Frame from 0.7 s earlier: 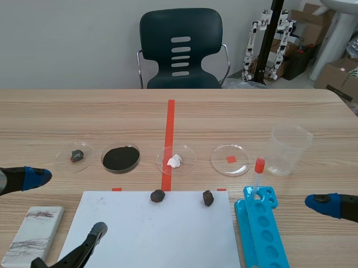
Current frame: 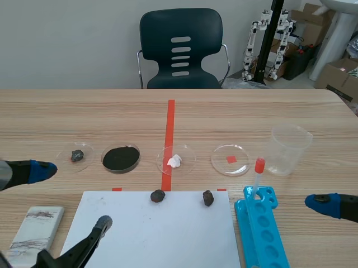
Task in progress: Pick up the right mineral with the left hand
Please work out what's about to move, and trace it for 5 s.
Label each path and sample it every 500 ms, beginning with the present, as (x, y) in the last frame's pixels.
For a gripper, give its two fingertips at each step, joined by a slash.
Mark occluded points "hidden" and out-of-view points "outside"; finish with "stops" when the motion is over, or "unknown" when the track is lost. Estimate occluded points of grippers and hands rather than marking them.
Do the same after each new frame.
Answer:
robot's left gripper: (55, 172)/(103, 214) (142, 189)/(178, 228) (181, 182)/(218, 208) (186, 182)/(222, 204) (183, 186)/(218, 207) (188, 178)/(222, 200) (190, 187)/(224, 210) (199, 192)/(217, 203) (208, 194)/(213, 198) (208, 194)/(213, 197) (193, 185)/(199, 188)

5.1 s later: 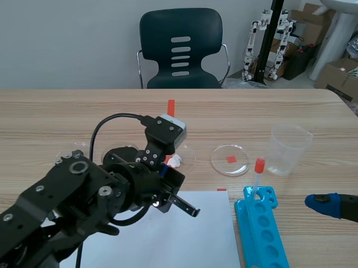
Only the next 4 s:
dark brown mineral: hidden hidden (63, 176) (46, 197) stops
robot's left gripper: (173, 175)/(179, 178) (95, 159)/(102, 161) (65, 178)/(73, 182) (42, 197)/(50, 201) stops

